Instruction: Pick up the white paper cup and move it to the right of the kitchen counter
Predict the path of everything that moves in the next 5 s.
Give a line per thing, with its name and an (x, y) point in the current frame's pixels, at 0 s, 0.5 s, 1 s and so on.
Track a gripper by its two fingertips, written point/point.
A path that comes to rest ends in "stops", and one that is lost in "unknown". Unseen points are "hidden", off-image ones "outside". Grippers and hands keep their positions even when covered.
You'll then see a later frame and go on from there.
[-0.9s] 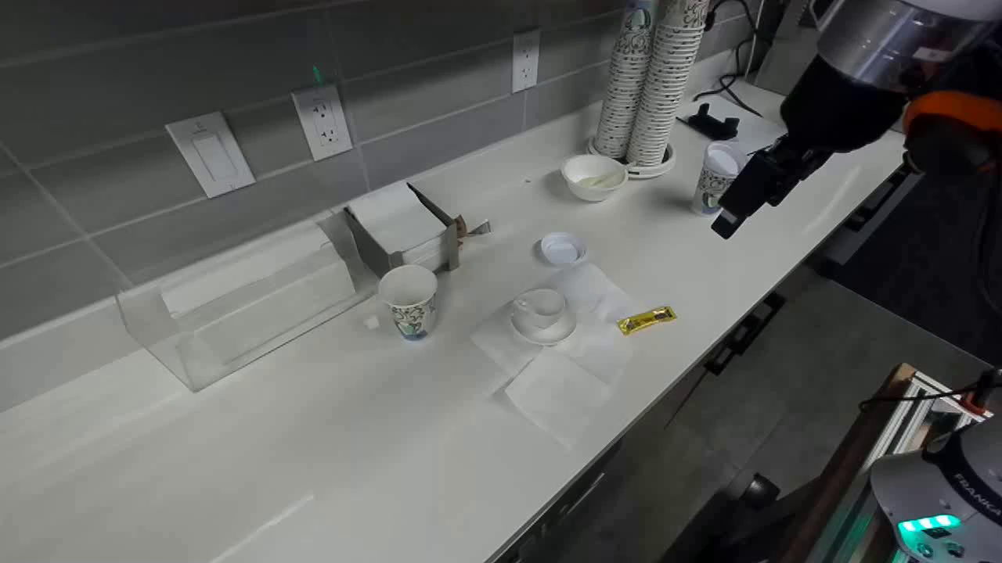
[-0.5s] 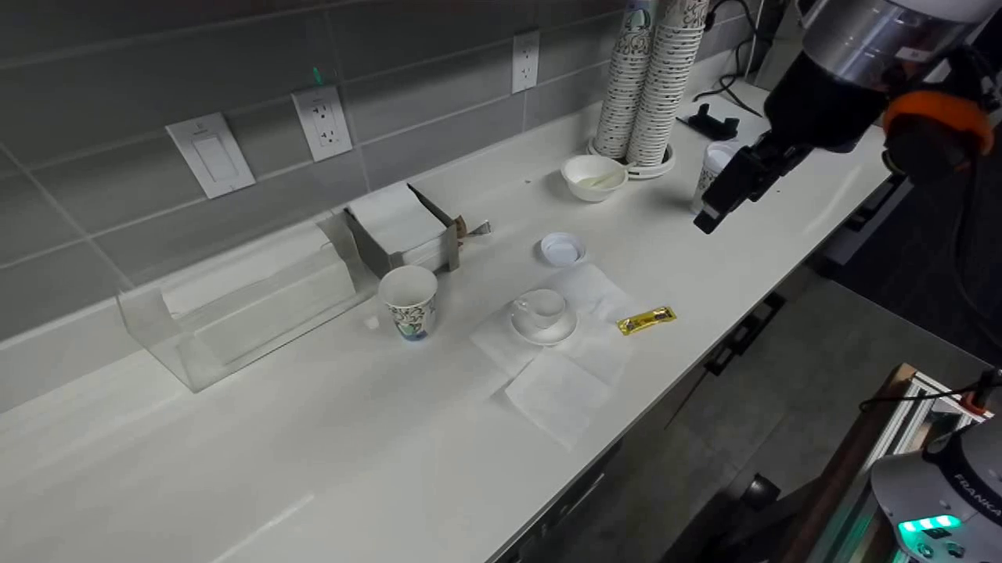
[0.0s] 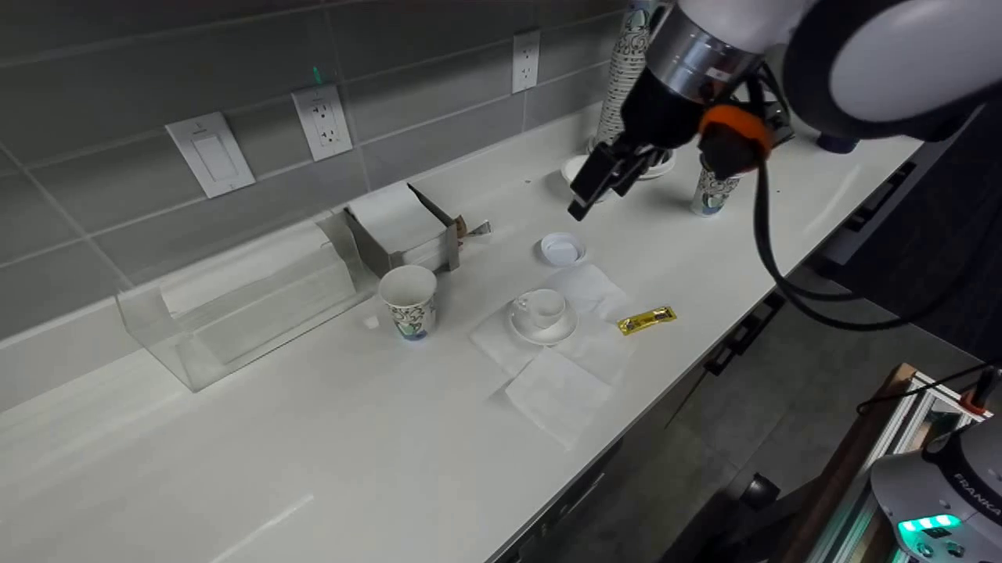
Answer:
white patterned paper cup: (409, 302) (409, 302) (409, 302) (409, 302) (409, 302) (409, 302) (410, 302) (417, 304) (407, 292) (412, 282) (420, 283)
gripper: (616, 190)/(576, 212) (527, 235)/(489, 260) (519, 235)/(482, 259) (497, 247)/(456, 270) (496, 244)/(453, 269) (467, 247)/(425, 270) (450, 262)/(424, 276) (443, 285)/(440, 287) (433, 282)/(431, 283) (440, 258)/(438, 258) (451, 265)/(449, 266)

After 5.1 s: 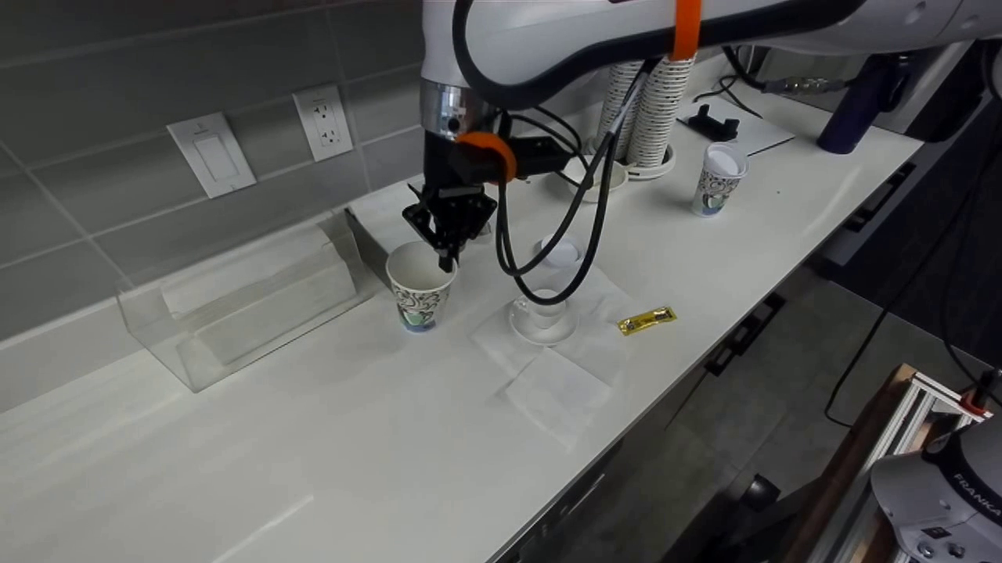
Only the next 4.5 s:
white patterned paper cup: (421, 285) (451, 273) (493, 255) (507, 255) (577, 242) (634, 234) (664, 233) (687, 235) (686, 249) (686, 250)
gripper: (451, 266)/(449, 266) (479, 258)/(477, 258) (524, 249)/(521, 249) (529, 252)/(527, 252) (603, 237)/(601, 237) (694, 234)/(692, 233) (711, 228)/(710, 227) (712, 238)/(710, 237) (708, 252)/(706, 251) (725, 259)/(705, 244)

